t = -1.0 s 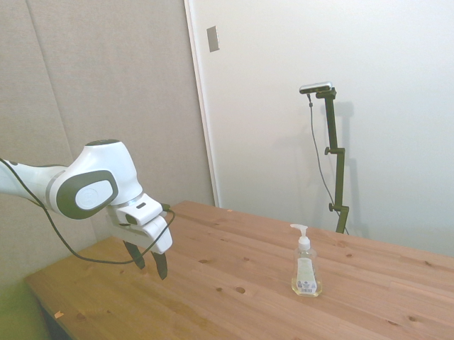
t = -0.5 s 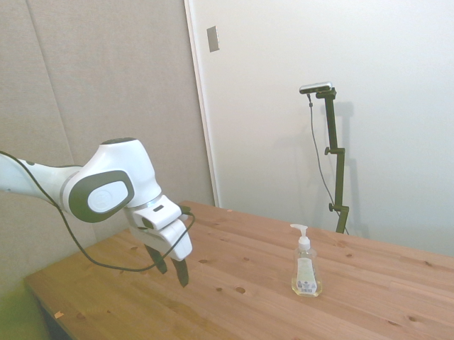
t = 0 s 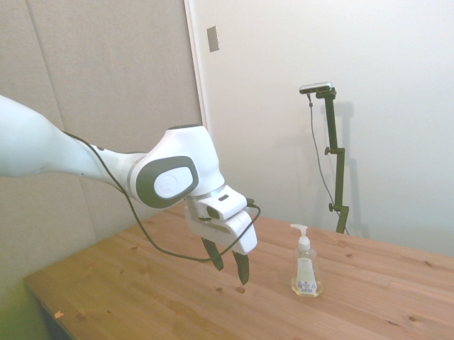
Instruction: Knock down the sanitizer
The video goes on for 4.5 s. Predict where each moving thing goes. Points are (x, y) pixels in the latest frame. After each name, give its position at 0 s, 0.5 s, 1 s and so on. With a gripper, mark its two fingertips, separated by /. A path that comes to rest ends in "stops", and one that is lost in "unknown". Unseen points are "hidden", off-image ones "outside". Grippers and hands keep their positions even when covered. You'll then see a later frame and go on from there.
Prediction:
clear sanitizer pump bottle: (306, 268) (306, 268) (306, 268) (306, 268) (306, 268) (308, 265) (315, 263) stops
gripper: (242, 277)/(220, 265) (273, 282)/(250, 269) (299, 282)/(281, 273) (300, 279)/(290, 274) (300, 275)/(299, 274) (304, 265)/(304, 265) (312, 255)/(312, 255) (322, 248)/(322, 248) (310, 251)/(309, 251) (294, 262)/(284, 256)

